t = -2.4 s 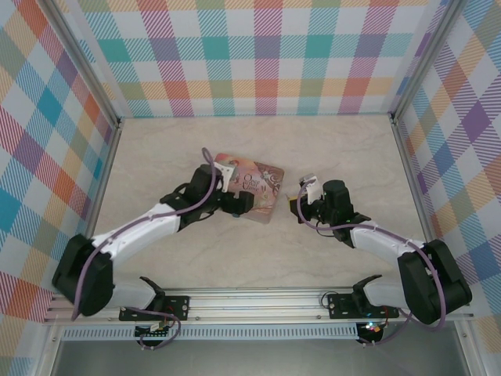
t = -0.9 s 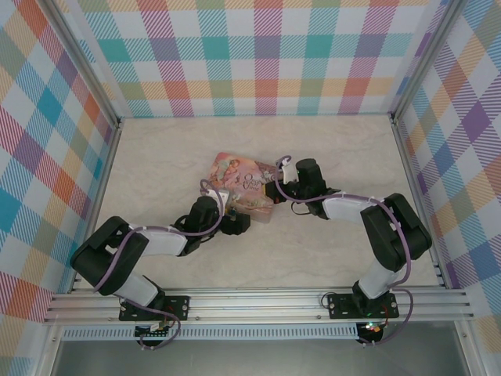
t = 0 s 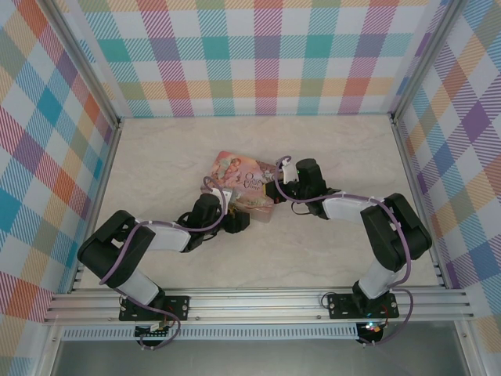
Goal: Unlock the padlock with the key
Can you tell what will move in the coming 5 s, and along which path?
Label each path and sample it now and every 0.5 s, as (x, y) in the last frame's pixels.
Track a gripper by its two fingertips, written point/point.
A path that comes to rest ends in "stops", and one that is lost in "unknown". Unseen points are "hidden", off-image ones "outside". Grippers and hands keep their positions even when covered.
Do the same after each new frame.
pink illustrated tin box: (245, 186) (246, 186) (246, 186) (248, 186) (250, 184) (250, 181) (252, 180) stops
robot's left gripper: (236, 212)/(249, 216) (237, 212)/(247, 214) (237, 212)/(245, 213) (237, 212)/(244, 212) (238, 210)/(244, 210) (240, 207)/(248, 207) (239, 207)/(247, 206) (239, 203)/(247, 202) (240, 202)/(245, 201) (238, 202)/(245, 200) (237, 199)/(245, 198)
robot's right gripper: (263, 188)/(264, 187) (264, 188)/(264, 187) (264, 188)/(264, 187) (266, 190)/(267, 190) (271, 195)/(271, 195) (270, 192)/(270, 192) (270, 192)/(270, 192) (269, 193)/(270, 192) (269, 193)/(270, 192) (269, 193)/(270, 193) (265, 183)/(266, 183)

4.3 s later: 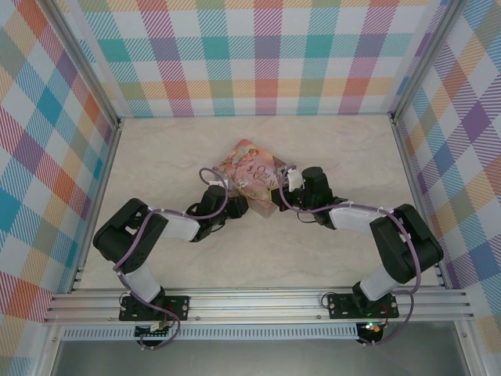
robot's left gripper: (238, 202)/(246, 201) (237, 199)/(245, 198) (236, 199)/(245, 198) (237, 199)/(245, 198) (237, 199)/(245, 198) (236, 199)/(245, 198) (236, 199)/(245, 199) (232, 198)/(245, 198) (225, 195)/(240, 195) (215, 197)/(231, 198) (217, 209)/(234, 212)
robot's right gripper: (269, 193)/(270, 193) (269, 193)/(270, 193) (255, 168)/(255, 168) (239, 164)/(239, 164) (233, 170)/(234, 170) (229, 174)/(230, 174) (233, 171)/(233, 171) (231, 163)/(232, 163) (231, 167)/(231, 167) (229, 175)/(230, 176) (226, 181)/(226, 181)

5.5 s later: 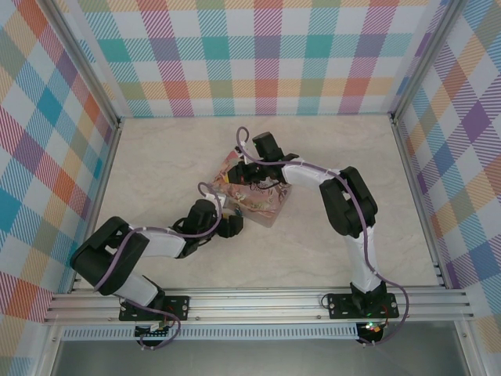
robot's left gripper: (226, 215)/(241, 219) (230, 212)/(245, 216) (234, 211)/(244, 214) (236, 211)/(245, 213) (239, 212)/(246, 214) (240, 212)/(246, 213) (240, 212)/(245, 213) (240, 210)/(244, 210) (246, 207)/(250, 206) (249, 206)/(253, 204) (251, 207)/(254, 205)
robot's right gripper: (226, 181)/(226, 181) (225, 181)/(226, 181) (225, 181)/(226, 181) (226, 181)/(226, 181) (226, 181)/(226, 181) (226, 181)/(226, 181) (226, 180)/(227, 180) (242, 185)/(242, 185) (267, 217)/(268, 217) (268, 221)/(268, 220) (264, 217)/(264, 217)

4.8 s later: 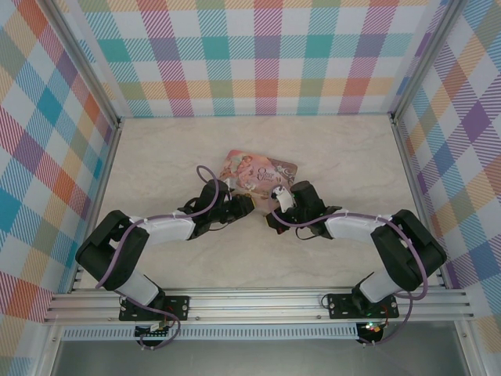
robot's right gripper: (265, 219)/(266, 218) (262, 217)/(263, 217) (261, 216)/(261, 216) (261, 214)/(262, 213) (262, 212)/(262, 212) (260, 213)/(260, 213) (259, 211)/(259, 210) (261, 211)/(262, 211) (261, 209)/(262, 208) (261, 208)/(261, 207) (259, 204)/(260, 204)

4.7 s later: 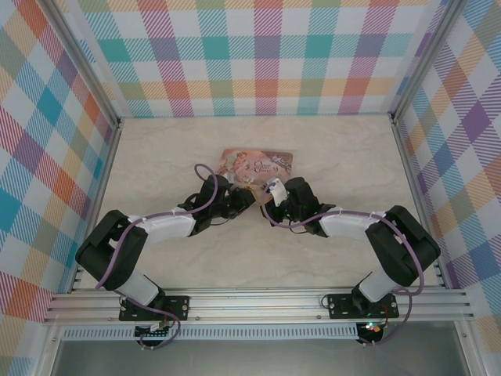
robot's left gripper: (252, 202)/(255, 199) (250, 199)/(253, 197) (250, 196)/(253, 193) (253, 199)/(255, 197) (252, 211)/(260, 204) (233, 206)/(243, 195) (237, 210)/(242, 201) (246, 211)/(249, 204) (250, 206)/(252, 203) stops
robot's right gripper: (260, 206)/(261, 206) (258, 203)/(258, 202) (254, 197)/(255, 197) (257, 203)/(257, 203) (259, 211)/(260, 211) (257, 210)/(258, 211) (253, 211)/(254, 211) stops

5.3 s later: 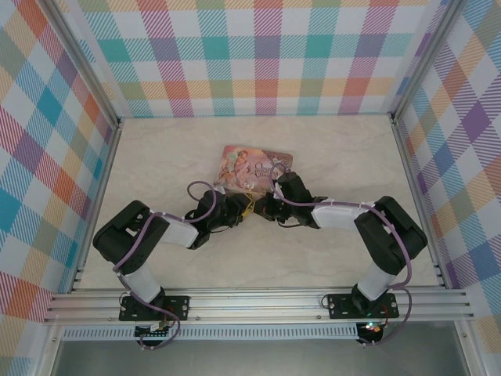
robot's right gripper: (252, 210)/(253, 211) (251, 209)/(254, 211) (257, 204)/(267, 206) (258, 212)/(272, 193) (263, 220)/(268, 203) (257, 210)/(259, 201) (255, 208)/(257, 202) (253, 205)/(254, 205) (253, 204)/(254, 204) (249, 203)/(250, 203) (253, 204)/(261, 201)

